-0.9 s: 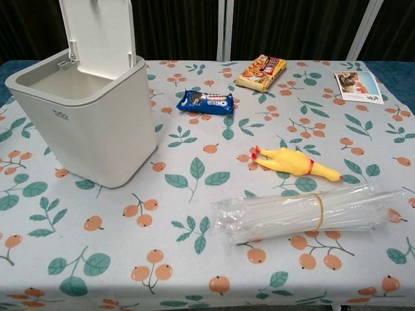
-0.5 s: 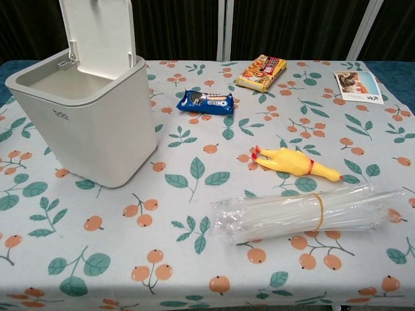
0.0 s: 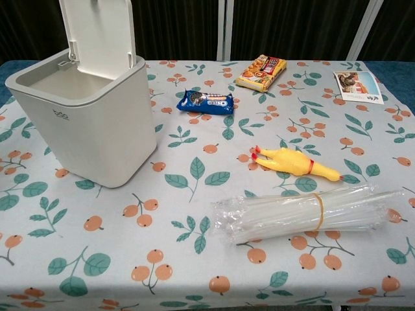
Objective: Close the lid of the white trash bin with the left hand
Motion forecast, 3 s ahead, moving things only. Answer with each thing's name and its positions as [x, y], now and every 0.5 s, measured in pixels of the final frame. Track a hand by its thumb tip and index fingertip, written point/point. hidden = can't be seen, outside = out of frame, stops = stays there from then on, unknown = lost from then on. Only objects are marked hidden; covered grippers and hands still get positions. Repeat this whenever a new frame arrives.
white trash bin lid: [99, 34] [99, 34] [99, 34] [93, 34] [71, 55] [76, 73] [79, 74]
left robot hand: outside outside outside [29, 22]/[77, 5] [1, 43]/[57, 48] [1, 76]/[58, 73] [2, 89]/[67, 78]

